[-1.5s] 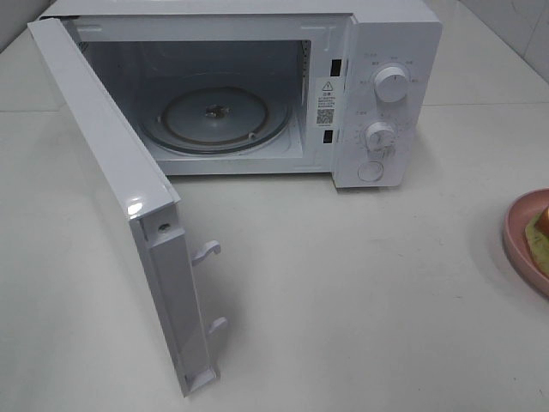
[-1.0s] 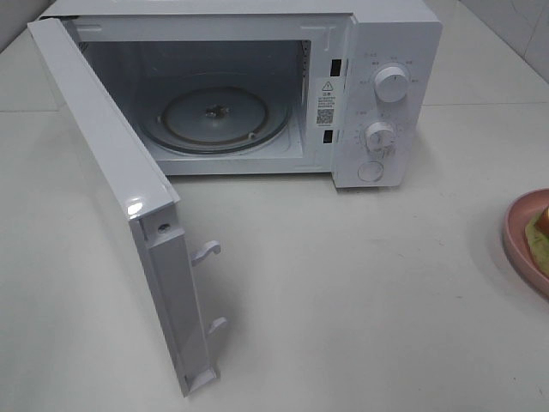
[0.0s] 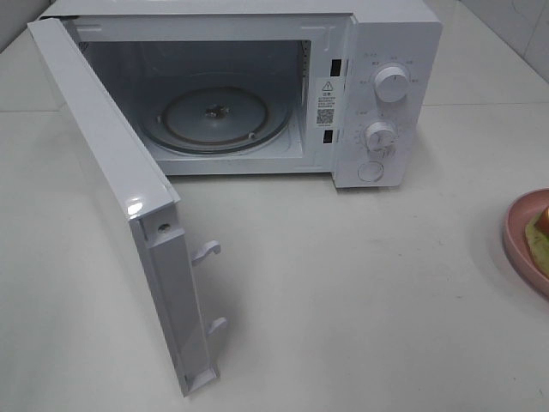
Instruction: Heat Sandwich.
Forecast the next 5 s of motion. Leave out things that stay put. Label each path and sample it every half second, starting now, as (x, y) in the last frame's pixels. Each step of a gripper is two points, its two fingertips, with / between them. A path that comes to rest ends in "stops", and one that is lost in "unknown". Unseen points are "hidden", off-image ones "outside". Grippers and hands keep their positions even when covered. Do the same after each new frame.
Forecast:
white microwave door: (117, 191) (117, 191) (117, 191) (117, 191) (117, 191) (117, 191) (149, 173) (181, 156) (200, 133) (203, 118) (203, 111)
black robot gripper: outside outside outside outside outside (21, 190)/(8, 151) (94, 185)/(80, 144) (167, 180)/(152, 137) (226, 153)/(206, 115) (269, 123)/(244, 90) (305, 122)/(278, 91)

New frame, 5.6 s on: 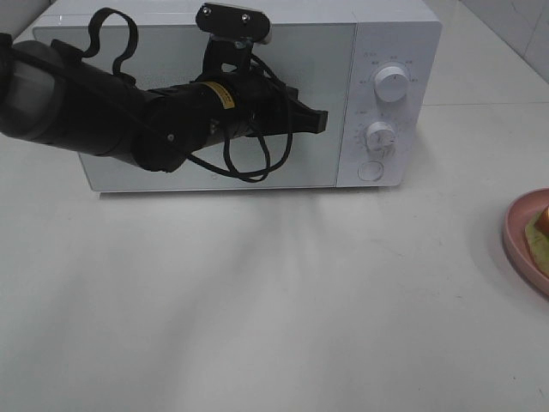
black robot gripper: (326, 121)/(298, 95) (305, 139)/(281, 116) (284, 156)/(265, 136) (260, 186)/(244, 165) (170, 224)/(152, 186) (70, 206)/(46, 155) outside outside outside outside outside

